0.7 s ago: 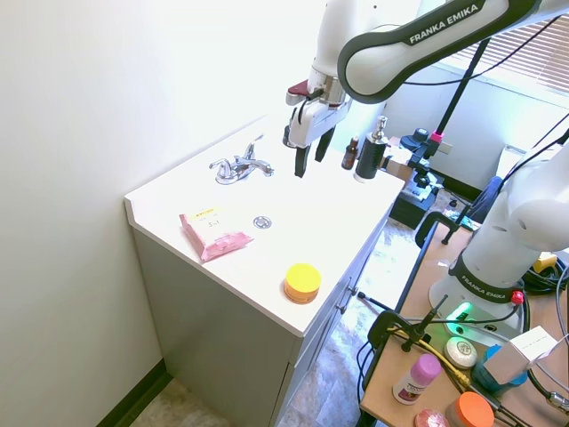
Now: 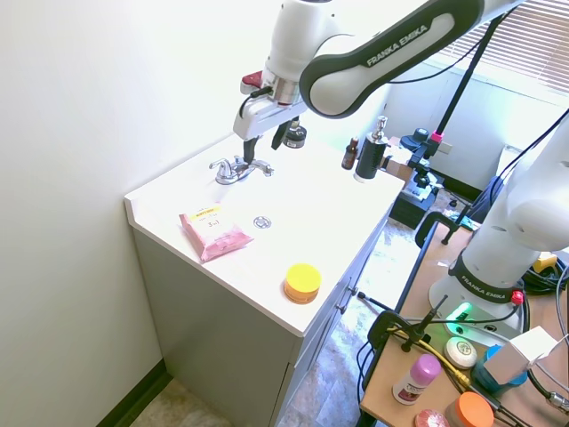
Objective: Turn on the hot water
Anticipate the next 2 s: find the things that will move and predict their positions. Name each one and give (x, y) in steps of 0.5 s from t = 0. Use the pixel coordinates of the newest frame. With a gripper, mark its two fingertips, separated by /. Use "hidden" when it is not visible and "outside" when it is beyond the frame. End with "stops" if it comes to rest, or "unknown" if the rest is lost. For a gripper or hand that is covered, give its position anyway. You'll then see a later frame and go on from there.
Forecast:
robot gripper: (249, 163)/(275, 149) (221, 156)/(248, 143) (210, 162)/(238, 149) (212, 165)/(239, 152) (228, 171)/(253, 157)

